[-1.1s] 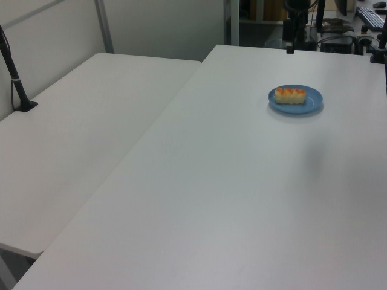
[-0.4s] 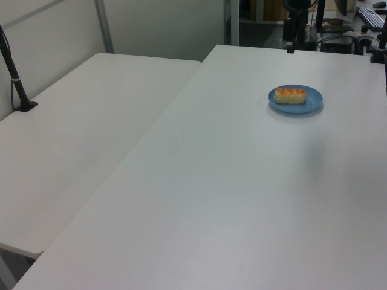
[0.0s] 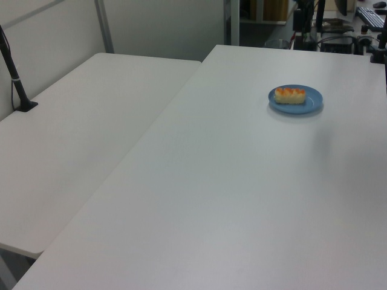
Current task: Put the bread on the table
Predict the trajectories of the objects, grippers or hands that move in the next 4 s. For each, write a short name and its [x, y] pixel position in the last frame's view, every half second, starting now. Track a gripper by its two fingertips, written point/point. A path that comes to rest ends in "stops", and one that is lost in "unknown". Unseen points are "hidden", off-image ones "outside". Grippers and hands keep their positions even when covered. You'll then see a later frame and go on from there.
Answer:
yellow bread with orange top: [290, 96] [290, 96] [290, 96] [288, 92] [275, 76] [252, 78] [243, 88] stops
gripper: [307, 33]/[300, 43] [303, 49]/[299, 61] [291, 83]/[288, 97] [289, 92]/[288, 99] [275, 75]/[274, 80] [251, 74]/[249, 80] [242, 86]/[238, 95] [251, 51]/[243, 62] [293, 28]/[282, 35]

